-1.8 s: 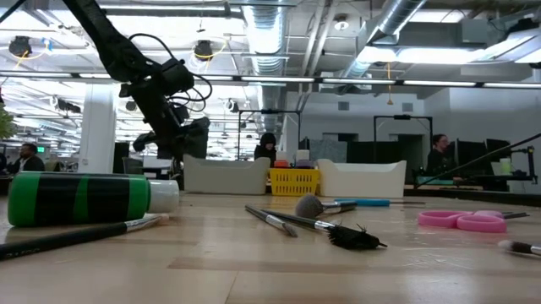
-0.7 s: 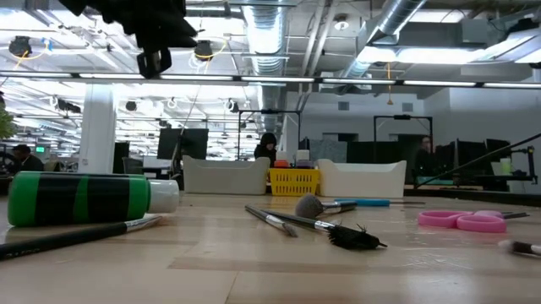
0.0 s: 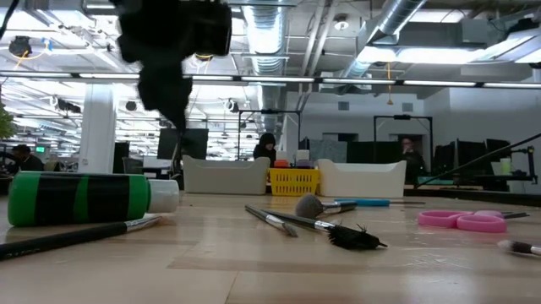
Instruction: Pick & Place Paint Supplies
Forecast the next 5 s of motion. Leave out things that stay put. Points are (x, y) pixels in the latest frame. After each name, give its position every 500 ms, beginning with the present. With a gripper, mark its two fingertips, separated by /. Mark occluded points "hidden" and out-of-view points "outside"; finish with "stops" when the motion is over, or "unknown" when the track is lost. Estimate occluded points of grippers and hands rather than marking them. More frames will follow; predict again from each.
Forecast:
green paint bottle with white cap: (91, 198) (91, 198) (85, 199) (65, 199) (65, 198) (68, 198) (64, 198) (61, 198) (110, 190) (214, 172) (269, 165)
robot's left gripper: (181, 132)/(179, 109) (165, 183)/(163, 170) (162, 196)/(160, 184) (155, 207)/(158, 200) (118, 157)/(137, 143) (122, 158)/(145, 139) (110, 195)/(125, 191) (122, 203)/(134, 202) (146, 195)/(156, 194) (256, 138)/(265, 136) (276, 128)/(284, 128)

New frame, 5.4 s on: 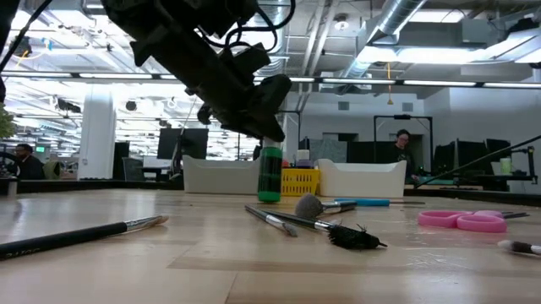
green paint bottle with white cap: (270, 169) (270, 171) (270, 171) (270, 171) (270, 171) (271, 170) (273, 168) (274, 167) (279, 156) (284, 144) (287, 137)
robot's left gripper: (272, 138)/(280, 138) (266, 142)/(284, 142) (264, 131)/(273, 129) (271, 135)/(273, 132) (273, 133)/(272, 130) (273, 138)/(272, 136) (277, 142)/(277, 139) (276, 146)/(277, 144) (279, 132)/(285, 130) (282, 103)/(290, 101) (283, 117)/(292, 117)

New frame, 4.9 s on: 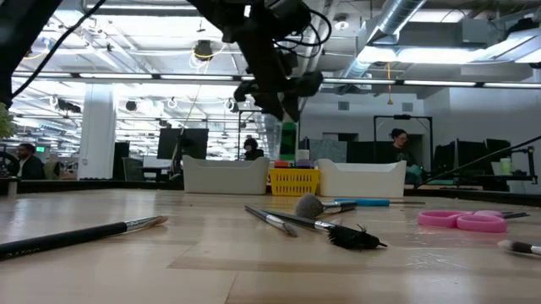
green paint bottle with white cap: (288, 136) (281, 143) (282, 154) (281, 160) (279, 169) stops
robot's left gripper: (285, 118)/(294, 118) (276, 126)/(285, 125) (279, 137)/(288, 136) (277, 142)/(286, 141) (275, 152)/(284, 151) (273, 152)/(286, 151) (274, 122)/(288, 120) (297, 64)/(304, 55) (263, 14)/outside (254, 4)/outside (253, 10)/outside

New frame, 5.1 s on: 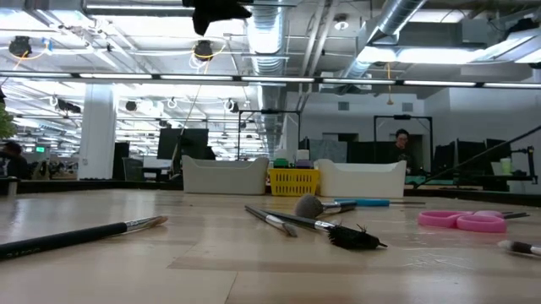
large fluffy round brush: (325, 207) (325, 207) (325, 207) (325, 207) (325, 207) (325, 207) (325, 207) (325, 207) (325, 206) (325, 206) (324, 193)
robot's left gripper: (251, 15)/(253, 3) (183, 70)/(179, 62) (145, 57)/(138, 46) (145, 66)/(140, 54) (148, 63)/(143, 51) stops
robot's right gripper: outside (378, 5)/(348, 45) (331, 27)/(305, 64) (340, 146)/(300, 160) (326, 190)/(285, 187) (331, 214)/(296, 207) (325, 211)/(298, 206) (317, 207)/(296, 202) (315, 206)/(301, 203) (309, 205)/(308, 205) (315, 205)/(315, 205)

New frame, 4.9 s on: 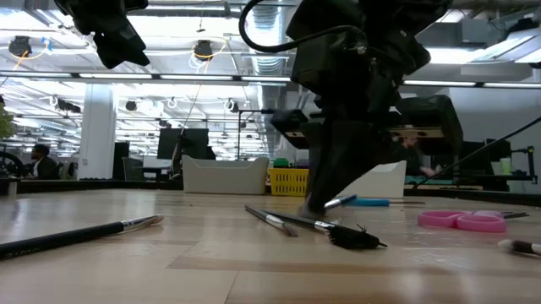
large fluffy round brush: (325, 204) (321, 162) (347, 117) (381, 98) (390, 101) (374, 117) (361, 133) (365, 160) hidden hidden hidden
robot's left gripper: (149, 64)/(145, 51) (152, 62)/(148, 49) (162, 71)/(160, 58) (171, 74)/(169, 61) (180, 71)/(180, 59) (186, 65)/(189, 54) stops
robot's right gripper: (310, 207)/(310, 207) (293, 155)/(293, 155) (300, 103)/(300, 103) (354, 89)/(354, 89) (360, 95)/(360, 95) (348, 111)/(348, 111) (335, 131)/(335, 131) (337, 157)/(337, 157) (336, 170)/(336, 170) (335, 181)/(335, 181) (334, 181)/(334, 181)

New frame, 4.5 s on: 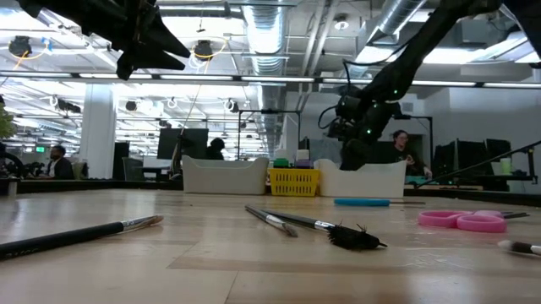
robot's right gripper: (335, 182)/(335, 182) (334, 181)/(334, 181) (334, 181)/(334, 181) (332, 165)/(332, 165) (348, 116)/(349, 117) (357, 80)/(358, 83) (394, 43)/(391, 49) (463, 17)/(456, 27) (457, 111)/(451, 113) (437, 166)/(431, 167) (433, 194)/(427, 194)

